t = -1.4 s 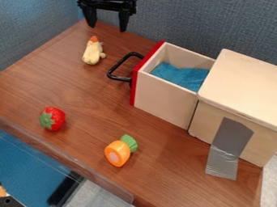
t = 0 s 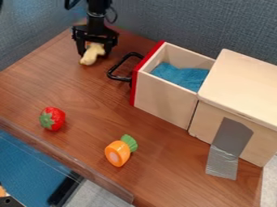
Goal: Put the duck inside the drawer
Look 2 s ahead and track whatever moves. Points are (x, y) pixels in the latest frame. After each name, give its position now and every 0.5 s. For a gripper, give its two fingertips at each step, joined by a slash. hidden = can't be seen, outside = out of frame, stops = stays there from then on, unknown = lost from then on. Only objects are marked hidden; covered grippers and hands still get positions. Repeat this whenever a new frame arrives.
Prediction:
yellow plush duck: (92, 52) (95, 40) (136, 14) (159, 41) (172, 58)
black robot gripper: (82, 56)/(105, 57) (88, 41)/(104, 42) (129, 14)/(144, 16) (151, 42)/(168, 44) (164, 58)/(182, 61)

